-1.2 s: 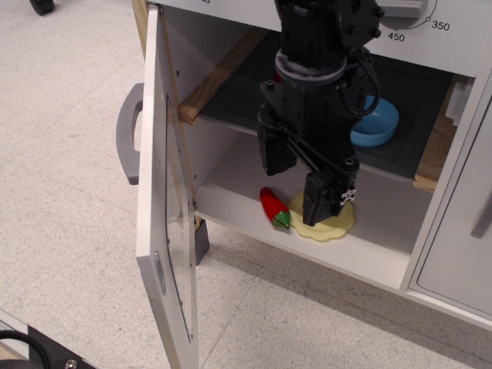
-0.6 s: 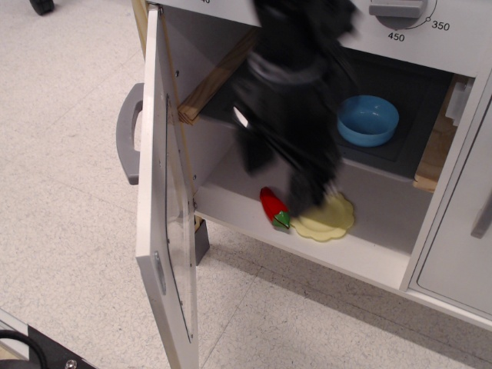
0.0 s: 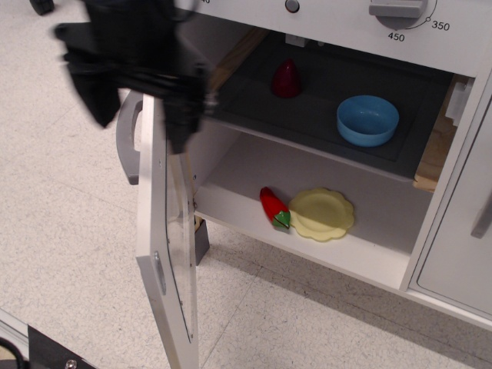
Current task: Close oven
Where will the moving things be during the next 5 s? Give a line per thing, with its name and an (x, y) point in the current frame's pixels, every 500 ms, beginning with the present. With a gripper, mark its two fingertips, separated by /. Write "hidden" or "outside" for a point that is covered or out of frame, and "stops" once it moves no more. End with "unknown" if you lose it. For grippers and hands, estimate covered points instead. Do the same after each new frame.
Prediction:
white oven door with window and gray handle: (168, 206) (168, 206) (176, 207) (214, 201) (264, 191) (283, 175) (288, 171) (288, 171) (288, 170) (291, 165) (295, 159)
black robot gripper: (104, 125)/(178, 151) (95, 151)/(166, 170) (134, 171)/(203, 185) (191, 163)/(261, 171) (256, 142)/(329, 142) (311, 119)/(390, 128) (311, 135)/(391, 155) (292, 183)/(364, 208) (304, 199)/(369, 226) (315, 186)/(377, 211) (324, 174)/(383, 197)

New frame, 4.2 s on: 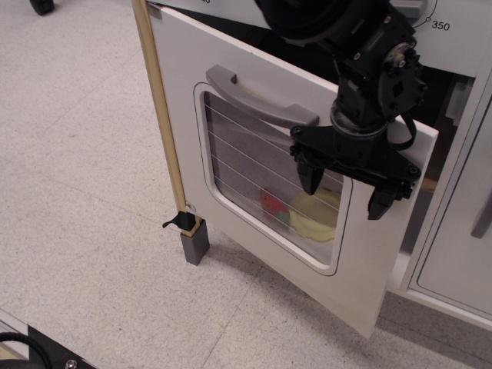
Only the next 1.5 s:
white oven door with window and gray handle: (289, 169) (293, 163) (297, 156) (301, 150)
black robot gripper: (311, 194)/(374, 219) (319, 181)/(380, 205) (327, 169)/(386, 191) (335, 156)/(392, 177)

